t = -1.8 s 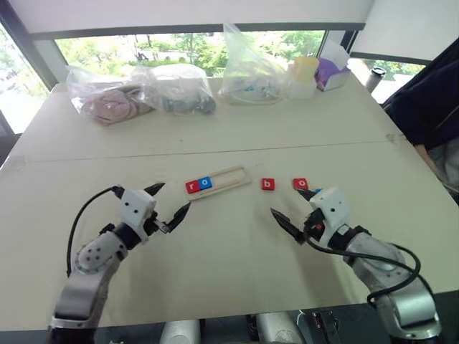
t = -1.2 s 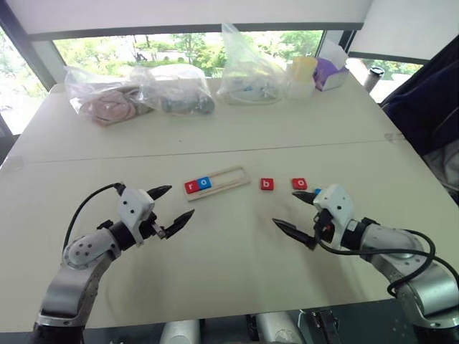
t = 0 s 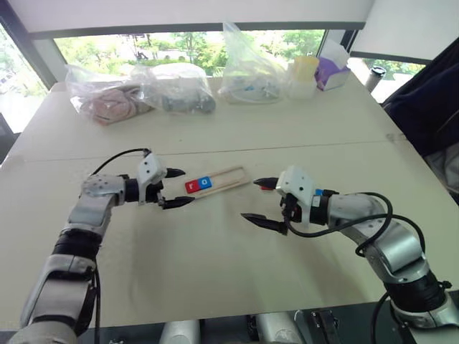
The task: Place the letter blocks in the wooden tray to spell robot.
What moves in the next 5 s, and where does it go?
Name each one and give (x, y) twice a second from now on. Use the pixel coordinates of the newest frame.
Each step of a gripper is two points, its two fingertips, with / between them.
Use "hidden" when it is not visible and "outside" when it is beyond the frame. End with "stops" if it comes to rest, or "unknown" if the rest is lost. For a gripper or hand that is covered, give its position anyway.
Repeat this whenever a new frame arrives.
wooden tray: (217, 183) (217, 183) (217, 183) (217, 183) (216, 183) (220, 193) (233, 215) (239, 225) (239, 225) (232, 226) (235, 225)
red letter r block: (192, 186) (192, 186) (192, 186) (192, 187) (191, 187) (194, 195) (205, 214) (210, 222) (209, 223) (204, 225) (206, 225)
blue letter o block: (205, 183) (205, 183) (205, 183) (205, 183) (204, 183) (208, 192) (219, 212) (225, 221) (224, 221) (218, 223) (220, 222)
left gripper: (186, 173)/(196, 198) (191, 175)/(199, 199) (195, 175)/(202, 200) (194, 176)/(201, 201) (193, 178)/(200, 200) (197, 186)/(202, 209) (208, 203)/(211, 229) (215, 212)/(217, 239) (213, 211)/(215, 242) (178, 216)/(181, 247) (182, 205)/(187, 236)
right gripper: (253, 182)/(240, 214) (252, 183)/(239, 215) (252, 183)/(238, 215) (251, 183)/(237, 214) (250, 182)/(236, 214) (249, 181)/(236, 213) (250, 179)/(236, 212) (250, 178)/(237, 211) (248, 178)/(235, 209) (258, 170)/(240, 194) (263, 171)/(246, 184)

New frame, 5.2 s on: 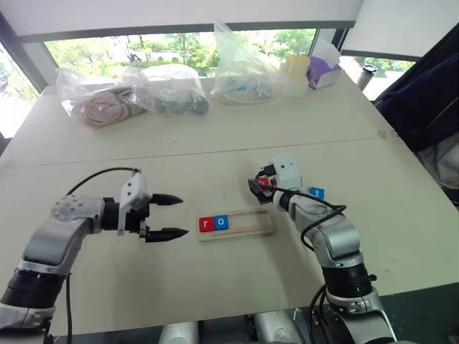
red letter b block: (263, 183) (266, 185) (274, 190) (290, 212) (295, 217) (296, 217) (298, 218) (292, 219) (259, 212) (250, 217) (241, 220)
left gripper: (184, 201)/(189, 231) (191, 187)/(198, 218) (196, 183)/(204, 214) (207, 186)/(213, 217) (209, 186)/(214, 218) (208, 191)/(212, 224) (205, 198)/(211, 232) (202, 197)/(208, 232) (196, 201)/(203, 236) (194, 203)/(202, 238) (193, 204)/(201, 240)
right gripper: (265, 172)/(248, 180) (268, 176)/(256, 185) (277, 182)/(266, 190) (294, 204)/(283, 212) (304, 206)/(284, 219) (301, 203)/(293, 231) (298, 204)/(298, 233) (285, 211)/(287, 227) (252, 204)/(253, 221) (243, 209)/(244, 225) (234, 213)/(235, 229)

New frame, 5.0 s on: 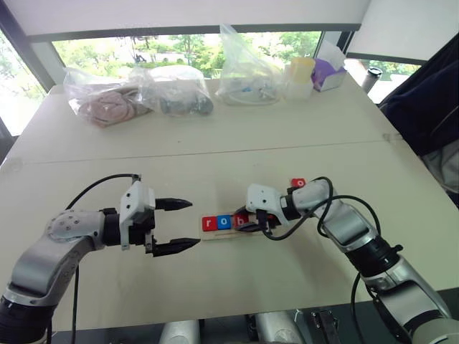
red letter o block: (299, 184) (299, 184) hidden (299, 184) (299, 184) (299, 183) (304, 194) (312, 215) (309, 221) (308, 225) (310, 226)
left gripper: (193, 204)/(201, 240) (195, 202)/(203, 238) (196, 205)/(203, 242) (198, 204)/(205, 240) (202, 201)/(209, 237) (203, 202)/(209, 238) (208, 201)/(214, 237) (211, 205)/(215, 241) (209, 209)/(212, 246) (205, 211)/(208, 248) (200, 213)/(204, 251)
right gripper: (234, 213)/(235, 229) (232, 206)/(234, 238) (242, 177)/(237, 206) (294, 164)/(274, 173) (299, 173)/(282, 182) (300, 175)/(288, 184) (306, 185)/(295, 194) (313, 204)/(300, 216) (309, 204)/(293, 225) (312, 208)/(303, 239) (310, 211)/(307, 242)

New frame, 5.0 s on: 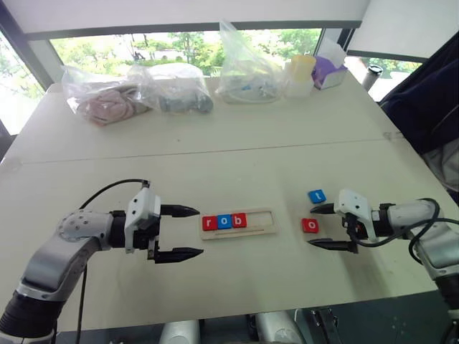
red letter o block: (310, 226) (299, 219) (266, 220) (259, 219) (256, 219) stops
blue letter t block: (317, 196) (317, 196) (317, 196) (317, 196) hidden hidden (318, 196) (317, 197) (316, 200) (310, 216) (308, 219)
left gripper: (200, 213)/(204, 251) (204, 203)/(209, 240) (207, 207)/(213, 246) (207, 212)/(212, 252) (207, 213)/(212, 253) (207, 213)/(212, 253) (207, 213)/(213, 252) (211, 211)/(217, 249) (212, 208)/(217, 246) stops
right gripper: (310, 211)/(307, 242) (296, 210)/(296, 227) (263, 212)/(265, 229) (255, 210)/(258, 227) (261, 205)/(259, 222) (283, 192)/(273, 206) (305, 179)/(286, 190) (316, 186)/(298, 195) (315, 191)/(304, 200) (310, 207)/(298, 217) (310, 208)/(291, 221)

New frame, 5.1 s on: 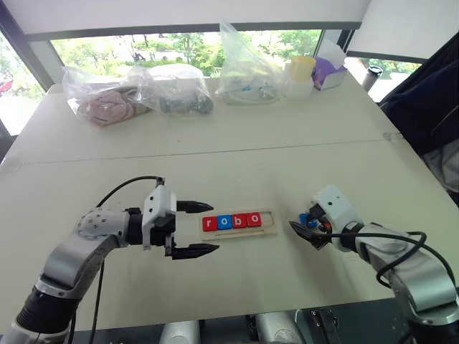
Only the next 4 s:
blue letter t block: (308, 220) (308, 220) (302, 218) (293, 215) (272, 218) (268, 219) stops
right gripper: (310, 209)/(289, 221) (311, 204)/(304, 232) (303, 205)/(300, 228) (292, 208)/(292, 224) (270, 210)/(271, 226) (266, 211)/(268, 228) (263, 209)/(265, 230) (262, 200)/(266, 233) (268, 196)/(269, 227)

